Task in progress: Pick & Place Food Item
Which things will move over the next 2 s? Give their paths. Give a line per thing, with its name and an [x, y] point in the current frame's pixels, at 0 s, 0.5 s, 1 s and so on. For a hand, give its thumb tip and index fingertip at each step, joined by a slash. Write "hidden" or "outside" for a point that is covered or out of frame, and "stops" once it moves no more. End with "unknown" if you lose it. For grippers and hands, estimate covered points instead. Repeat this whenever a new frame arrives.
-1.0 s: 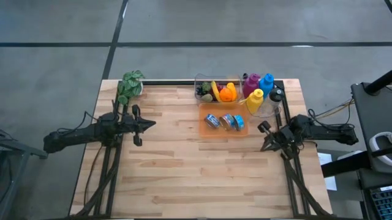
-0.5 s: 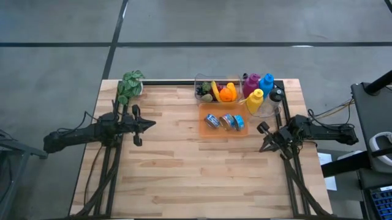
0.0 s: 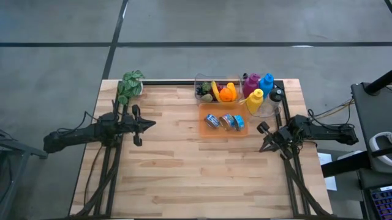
human hand: outside outside [373, 2]/[374, 4] [321, 5]/[323, 8] [253, 8]/[255, 11]

